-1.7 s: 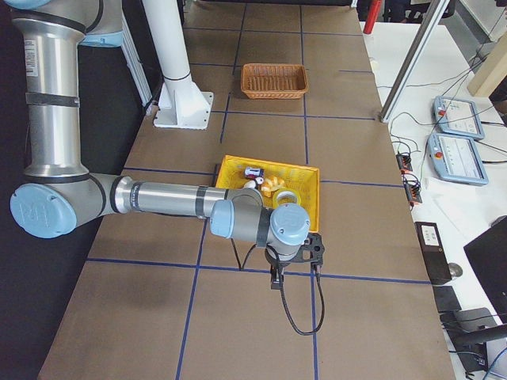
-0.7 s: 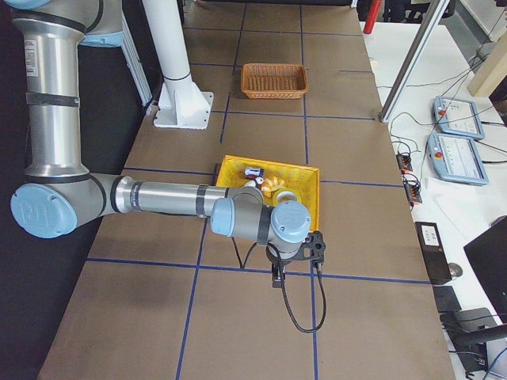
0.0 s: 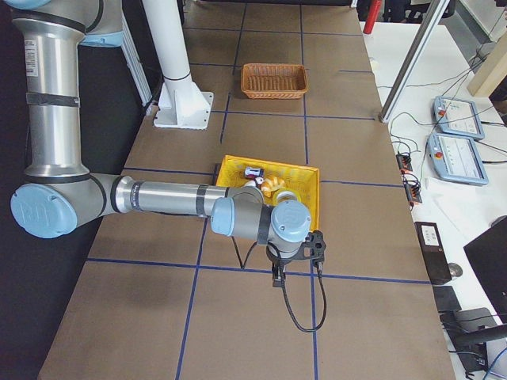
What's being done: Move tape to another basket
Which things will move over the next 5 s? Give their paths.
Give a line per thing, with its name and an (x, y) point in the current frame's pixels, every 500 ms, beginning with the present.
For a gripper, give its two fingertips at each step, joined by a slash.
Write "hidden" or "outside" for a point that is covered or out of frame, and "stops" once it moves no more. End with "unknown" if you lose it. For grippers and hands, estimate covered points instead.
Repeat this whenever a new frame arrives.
yellow tape roll: (286, 202) (286, 202) (286, 202) (286, 202) (286, 202) (286, 202) (286, 202) (286, 202) (291, 195) (297, 187) (301, 170)
robot's right gripper: (277, 248)/(277, 278) (283, 236)/(284, 265) (292, 205)/(292, 231) (291, 193)/(290, 215) (288, 190)/(287, 210) (291, 195)/(290, 215) (287, 200)/(286, 220) (284, 205)/(283, 224) (283, 213)/(282, 221) (287, 207)/(287, 211) (302, 178)/(302, 182)

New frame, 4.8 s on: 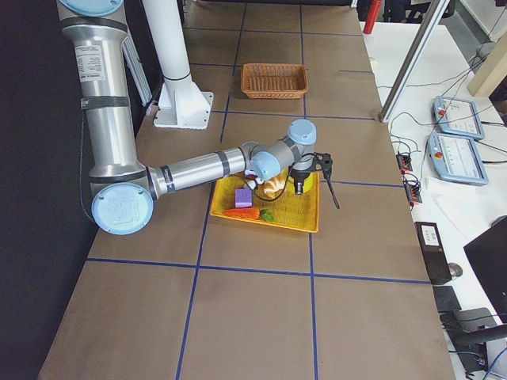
yellow tape roll: (300, 182) (301, 147) (302, 112) (296, 89) (286, 72) (268, 65) (252, 56) (241, 47) (240, 45) stops
robot's left gripper: outside outside outside outside (282, 18)/(283, 16) (275, 24)/(278, 18) (265, 29)/(270, 18) (255, 35)/(260, 20) (245, 38)/(252, 22) (242, 38)/(249, 22) (240, 41)/(248, 25)
robot's right gripper: (297, 190)/(297, 194) (308, 149)/(307, 153) (301, 116)/(300, 120) (293, 96)/(291, 100) (284, 84)/(283, 88) (270, 75)/(268, 80) (252, 66)/(252, 70) (240, 54)/(240, 58) (237, 52)/(236, 56) stops

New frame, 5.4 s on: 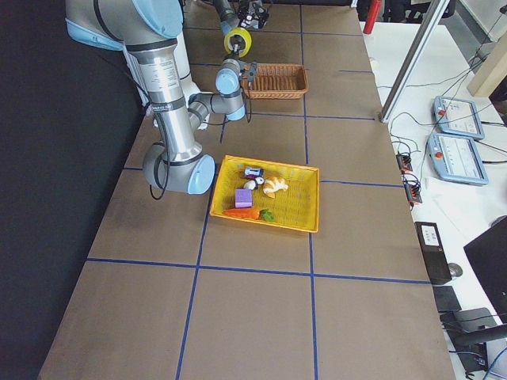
yellow tape roll: (238, 42) (237, 41) (239, 40) (248, 38) (257, 36) (262, 49) (264, 57) (267, 66) (269, 74) (270, 79) (270, 81)
robot's left gripper: (239, 42)/(246, 26) (238, 42)/(245, 27) (240, 36)/(240, 36) (247, 32)/(247, 32) (261, 34)/(261, 34) (265, 50)/(265, 50) (268, 60)/(268, 60) (271, 71)/(271, 71) (270, 82)/(270, 82) (270, 80)/(270, 81) (275, 62)/(274, 71)
robot's right gripper: (237, 50)/(236, 54) (236, 49)/(235, 54) (237, 42)/(233, 61) (238, 42)/(234, 61) (259, 54)/(255, 75) (293, 74)/(291, 96) (317, 99)/(318, 120) (313, 127)/(319, 145) (303, 150)/(308, 170) (298, 172)/(303, 195) (282, 200)/(286, 225)

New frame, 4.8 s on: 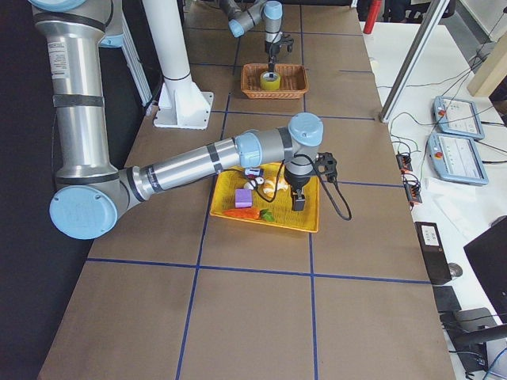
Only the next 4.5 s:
robot's left gripper: (273, 71)/(272, 76) (281, 51)/(279, 59) (287, 33)/(285, 41) (296, 9)/(292, 17) outside/(292, 3) outside outside stops
robot's right gripper: (289, 187)/(294, 211) (273, 223)/(276, 250) (273, 235)/(274, 263) (272, 237)/(274, 266) (272, 243)/(274, 271) (275, 241)/(276, 269) (276, 240)/(278, 269) (276, 240)/(278, 269) (275, 242)/(276, 271) (274, 243)/(275, 272)

